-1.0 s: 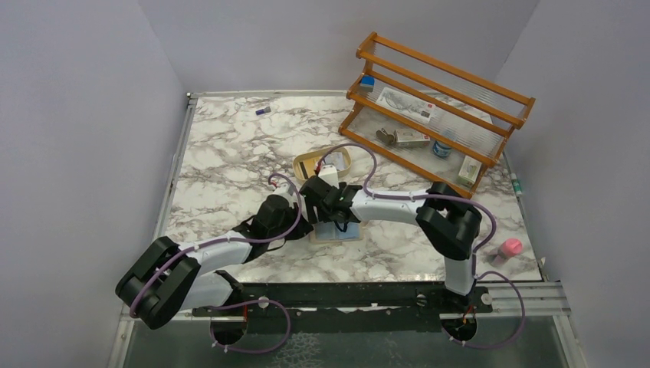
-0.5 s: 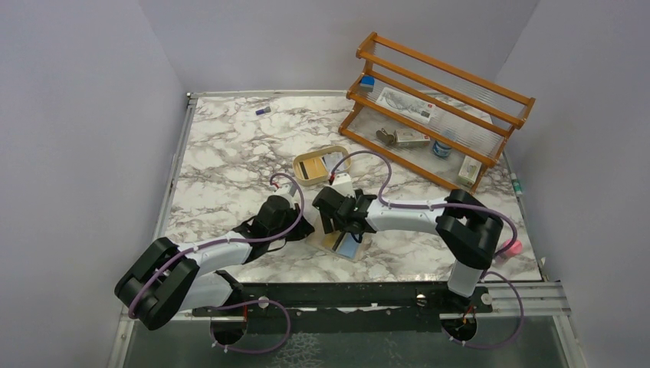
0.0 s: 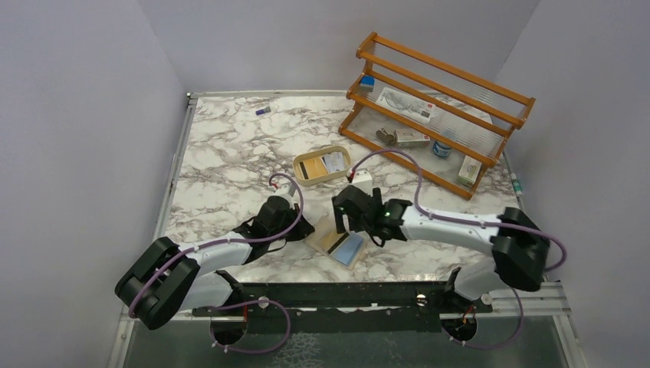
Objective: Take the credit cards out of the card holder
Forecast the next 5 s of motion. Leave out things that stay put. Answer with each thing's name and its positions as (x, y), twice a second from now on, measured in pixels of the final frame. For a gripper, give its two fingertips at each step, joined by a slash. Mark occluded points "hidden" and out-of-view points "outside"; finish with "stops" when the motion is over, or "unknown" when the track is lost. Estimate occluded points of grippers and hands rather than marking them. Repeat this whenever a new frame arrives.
beige card holder with blue pocket: (337, 241) (335, 237) (330, 233) (330, 232) (329, 232) (329, 231) (327, 228) (327, 225) (325, 223) (327, 224) (330, 228)
gold credit card with black stripe: (332, 240) (327, 235) (323, 231) (323, 231) (321, 230) (321, 228) (318, 225) (315, 224) (311, 222) (316, 222) (327, 221)
robot's right gripper: (340, 219)/(366, 214) (316, 226)/(338, 221) (322, 234)/(339, 233) (320, 233)/(336, 233) (315, 232)/(329, 235) (309, 235)/(321, 238) (303, 231)/(316, 234) (302, 222)/(315, 228) (294, 220)/(306, 224) (305, 216)/(318, 221) (315, 223)/(323, 225)

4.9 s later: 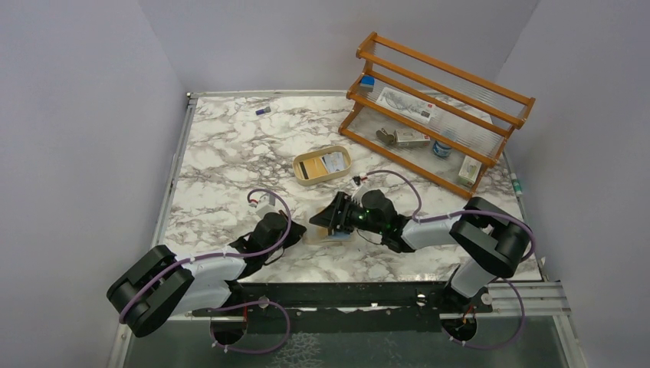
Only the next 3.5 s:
gold credit card with black stripe: (325, 224) (337, 211) (343, 196) (322, 175) (311, 164) (308, 159) (311, 163) (315, 165)
robot's right gripper: (311, 220)/(321, 224) (337, 225)/(337, 225) (340, 186)/(340, 186) (316, 174)/(316, 174) (312, 169)/(312, 169) (306, 160)/(306, 160) (300, 167)/(308, 165) (310, 152)/(327, 147)

